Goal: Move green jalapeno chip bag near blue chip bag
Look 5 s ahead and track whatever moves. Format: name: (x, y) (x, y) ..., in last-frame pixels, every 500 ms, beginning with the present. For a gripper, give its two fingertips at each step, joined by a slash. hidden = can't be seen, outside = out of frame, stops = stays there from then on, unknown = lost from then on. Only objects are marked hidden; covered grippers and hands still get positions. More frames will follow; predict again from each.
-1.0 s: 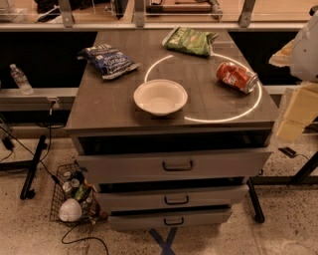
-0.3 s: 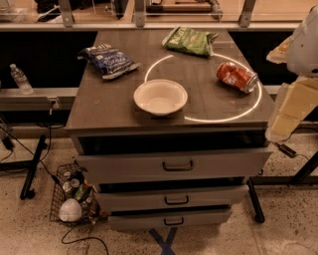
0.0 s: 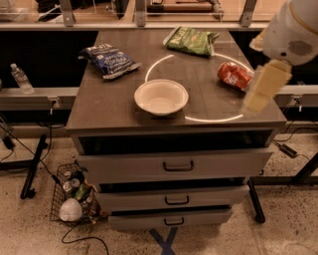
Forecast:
green jalapeno chip bag: (190, 41) (190, 41) (190, 41) (190, 41) (190, 41) (190, 41) (190, 41) (190, 41) (188, 41) (178, 37) (159, 38)
robot gripper: (248, 113)/(251, 46) (214, 76)/(221, 37) (200, 63)/(209, 33) (190, 58)/(198, 33) (183, 51)/(190, 31) (180, 49)/(186, 30) (181, 50)/(186, 31) (184, 53)/(189, 35) (191, 52)/(192, 41) (187, 42)/(188, 36) (170, 39)/(171, 33)

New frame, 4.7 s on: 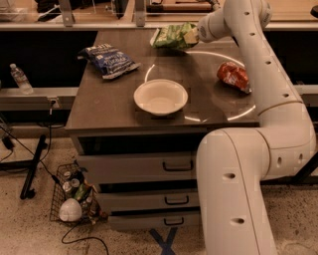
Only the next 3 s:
green jalapeno chip bag: (175, 36) (150, 38) (136, 41) (129, 44) (132, 48) (135, 51) (135, 51)
robot gripper: (185, 39)/(186, 34) (162, 38)/(163, 33) (149, 40)/(150, 35) (142, 43)/(144, 37) (147, 44)/(149, 33) (161, 37)/(165, 23) (191, 16)/(195, 4)

